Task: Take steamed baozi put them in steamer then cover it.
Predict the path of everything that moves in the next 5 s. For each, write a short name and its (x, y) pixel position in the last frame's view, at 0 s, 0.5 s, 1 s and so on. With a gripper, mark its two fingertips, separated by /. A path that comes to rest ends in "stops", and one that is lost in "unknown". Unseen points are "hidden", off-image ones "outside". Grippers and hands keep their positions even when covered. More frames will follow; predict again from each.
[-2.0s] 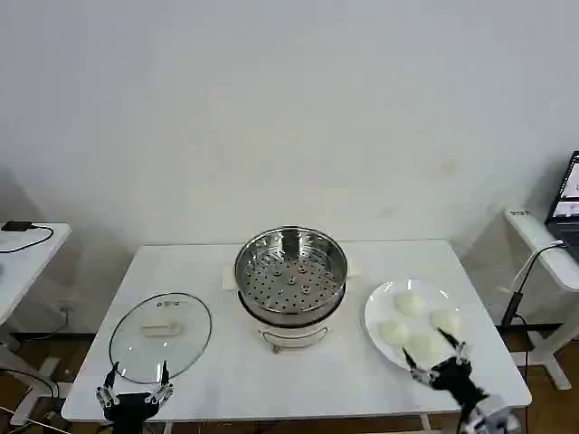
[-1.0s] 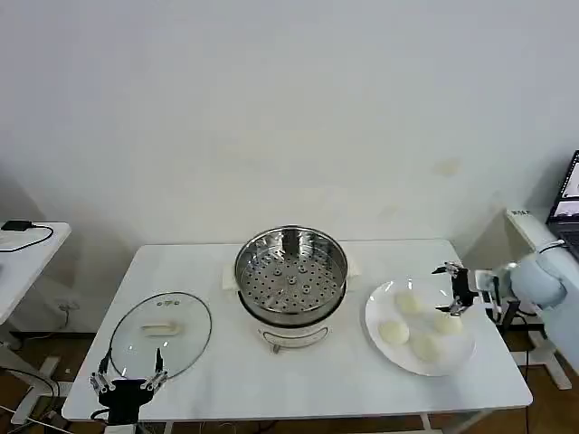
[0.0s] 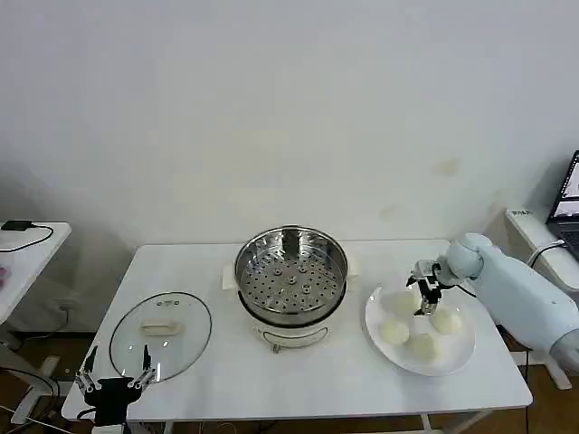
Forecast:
white baozi: (408, 303) (407, 298) (412, 276) (380, 232) (323, 212) (292, 238) (284, 253) stops
robot's left gripper: (103, 341)/(147, 339) (105, 340)/(148, 339) (109, 338)/(152, 337) (104, 337)/(147, 336) (94, 339)/(138, 337) (89, 341)/(133, 338) (88, 343)/(132, 340) (88, 343)/(133, 340) (92, 341)/(136, 338) (103, 332)/(147, 332) (110, 324)/(153, 327)
robot's right gripper: (409, 313)/(405, 297) (409, 305)/(406, 295) (410, 266)/(407, 255) (369, 213)/(365, 202) (308, 229)/(300, 220) (292, 251)/(282, 245) (291, 260)/(281, 255) (302, 262)/(277, 252) (305, 241)/(280, 228) (371, 234)/(349, 214) (425, 295)/(409, 268)

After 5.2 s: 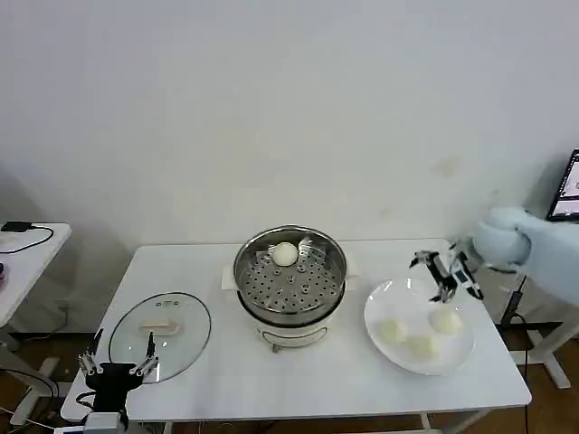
white baozi: (394, 331) (394, 331) (394, 331) (393, 331) (392, 330) (396, 312) (402, 291) (357, 277) (312, 263) (274, 260) (258, 270)
robot's left gripper: (109, 324)/(152, 326) (106, 325)/(150, 327) (102, 327)/(146, 329) (102, 327)/(146, 328) (101, 328)/(146, 329) (106, 327)/(150, 328) (110, 321)/(153, 323) (109, 316)/(153, 318) (99, 313)/(143, 315) (91, 311)/(136, 312) (91, 311)/(136, 311)
robot's right gripper: (423, 315)/(410, 286) (415, 339)/(406, 310) (401, 343)/(392, 316) (391, 346)/(382, 319) (392, 344)/(385, 323) (399, 335)/(393, 314) (394, 292)/(389, 270) (357, 253)/(352, 230) (298, 261)/(294, 238) (259, 278)/(256, 256) (249, 285)/(246, 264)

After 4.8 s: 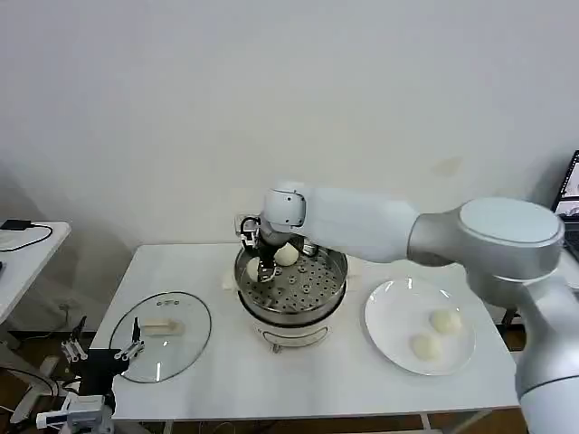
white baozi: (425, 346) (425, 346) (425, 346) (425, 346) (425, 346) (425, 346) (425, 346) (425, 346) (425, 346) (424, 344) (427, 327)
robot's left gripper: (91, 311)/(136, 312) (90, 310)/(135, 311) (94, 312)/(139, 312) (104, 309)/(149, 311) (120, 316)/(163, 319) (128, 321)/(169, 327) (120, 322)/(162, 329) (104, 322)/(148, 327) stops
robot's right gripper: (252, 282)/(249, 261) (251, 287)/(248, 266) (259, 283)/(255, 256) (307, 262)/(300, 233) (387, 272)/(377, 243) (441, 325)/(429, 293) (447, 357)/(433, 326) (439, 362)/(427, 332) (432, 362)/(421, 333) (425, 359)/(417, 336) (429, 349)/(421, 326)

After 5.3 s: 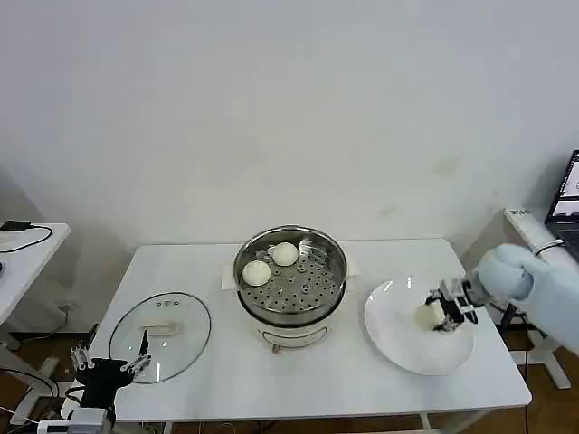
white baozi: (430, 316) (395, 263) (356, 238) (307, 267) (286, 285) (287, 294) (288, 299) stops
robot's left gripper: (104, 318)/(147, 324) (96, 318)/(140, 323) (88, 318)/(133, 321) (80, 315)/(127, 318) (79, 313)/(126, 316) (80, 314)/(127, 316) (80, 313)/(128, 315) (87, 307)/(134, 311) (105, 300)/(149, 306) (107, 300)/(151, 306) (103, 304)/(148, 310)
robot's right gripper: (430, 320)/(422, 297) (404, 254)/(396, 231) (340, 247)/(328, 225) (297, 281)/(278, 264) (295, 304)/(274, 291) (298, 312)/(275, 301) (304, 305)/(276, 292) (318, 270)/(293, 251) (399, 266)/(382, 240) (448, 304)/(435, 276) (458, 333)/(447, 305)

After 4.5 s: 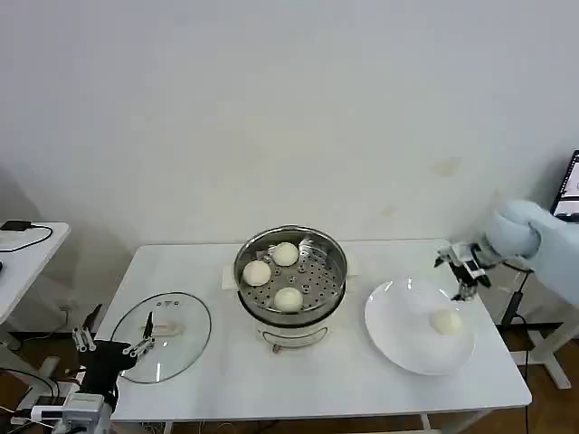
white baozi: (445, 321) (445, 321) (445, 321) (445, 321) (444, 305) (420, 265) (363, 245) (310, 249) (306, 264) (311, 270) (313, 271)
robot's left gripper: (107, 300)/(151, 307) (103, 304)/(148, 310) (100, 305)/(145, 311) (100, 305)/(145, 311) (100, 303)/(145, 310) (105, 297)/(150, 304) (102, 296)/(147, 302) (100, 295)/(145, 301) stops
robot's right gripper: (449, 307)/(437, 279) (458, 334)/(447, 306) (451, 336)/(442, 310) (446, 335)/(440, 315) (448, 322)/(442, 302) (418, 271)/(413, 250) (350, 253)/(345, 231) (305, 265)/(301, 244) (309, 278)/(306, 257) (313, 284)/(310, 264) (313, 287)/(310, 260)

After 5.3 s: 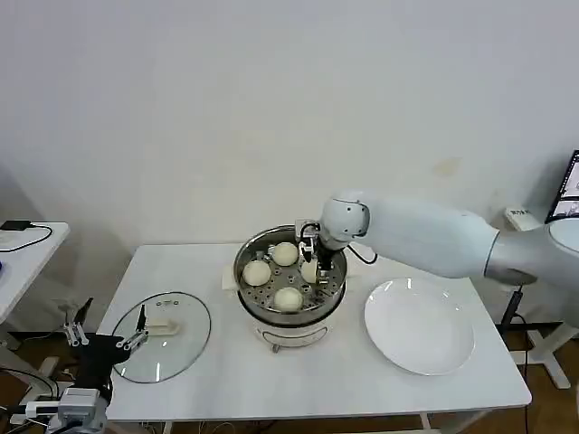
robot's left gripper: (98, 293)/(144, 299) (98, 294)/(144, 299) (100, 293)/(145, 299) (100, 294)/(145, 300) (103, 297)/(145, 303) (112, 297)/(151, 307) (126, 297)/(149, 315) (147, 315)/(155, 335) (153, 307)/(157, 327) (156, 305)/(159, 325) (157, 301)/(160, 321)
robot's right gripper: (313, 283)/(310, 256) (311, 273)/(309, 246) (311, 265)/(310, 237) (304, 246)/(306, 217) (317, 204)/(334, 174) (393, 213)/(425, 196) (471, 274)/(509, 267) (483, 303)/(523, 299) (487, 314)/(527, 311) (489, 317)/(530, 314) (491, 319)/(532, 316)

